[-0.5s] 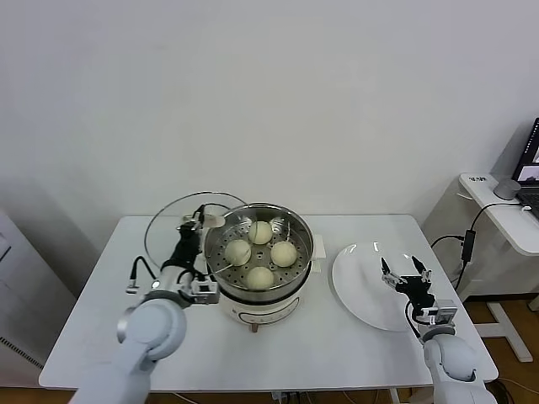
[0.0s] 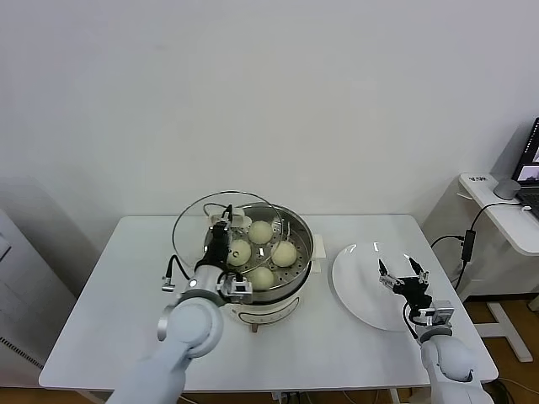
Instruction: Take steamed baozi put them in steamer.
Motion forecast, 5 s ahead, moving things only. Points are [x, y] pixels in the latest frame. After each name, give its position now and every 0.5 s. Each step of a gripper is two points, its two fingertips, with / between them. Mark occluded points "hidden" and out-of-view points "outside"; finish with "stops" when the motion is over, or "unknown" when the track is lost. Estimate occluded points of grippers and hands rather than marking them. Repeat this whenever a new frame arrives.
glass steamer lid with white handle: [227, 233] [239, 237] [251, 242] [259, 244] stops
robot's left gripper: [228, 206]/[228, 208] [246, 211]/[246, 213] [258, 215]/[258, 217] [261, 217]/[261, 219] [260, 219]/[260, 220] [260, 221]/[260, 223] [253, 223]/[255, 232] [236, 215]/[258, 241] [161, 222]/[194, 233] [136, 242]/[167, 246] [137, 251]/[166, 253]

